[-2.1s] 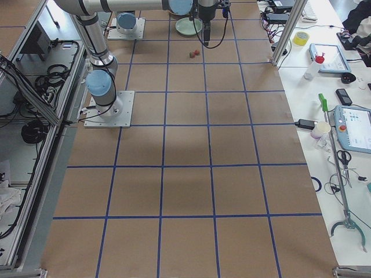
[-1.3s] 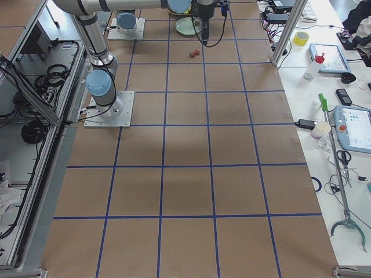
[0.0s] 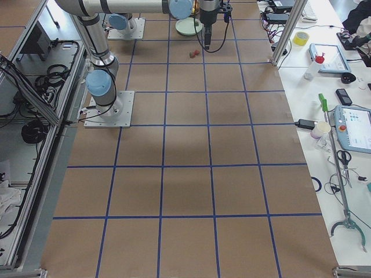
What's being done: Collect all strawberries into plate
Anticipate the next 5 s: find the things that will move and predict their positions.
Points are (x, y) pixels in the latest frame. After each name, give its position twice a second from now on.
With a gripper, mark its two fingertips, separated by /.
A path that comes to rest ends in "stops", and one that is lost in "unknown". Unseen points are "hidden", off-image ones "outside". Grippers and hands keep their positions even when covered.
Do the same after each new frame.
red strawberry: (197, 53) (197, 53) (197, 53) (197, 53) hidden hidden hidden (191, 24) stops
robot's left gripper: (202, 23)/(206, 30) (203, 37)/(207, 43) (201, 46)/(204, 53) (197, 49)/(199, 55) (197, 51)/(198, 54) (204, 34)/(206, 37) (198, 19)/(198, 22) (191, 21)/(191, 25) (193, 15)/(194, 23) (197, 18)/(199, 26) (196, 32)/(200, 39)

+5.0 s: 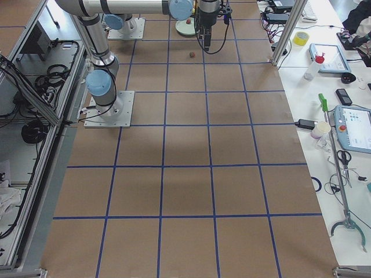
red strawberry: (192, 55) (192, 55) (192, 55) (193, 54) (197, 47) (197, 41) (194, 34) (192, 27) (188, 26) (182, 27) (180, 28)
robot's left gripper: (196, 32)/(200, 39) (193, 43)/(196, 50) (191, 49)/(194, 56) (191, 54)/(192, 57) (195, 49)/(196, 51) (201, 24)/(202, 27) (194, 17)/(194, 20) (191, 18)/(192, 21) (194, 10)/(196, 18) outside/(207, 3) outside

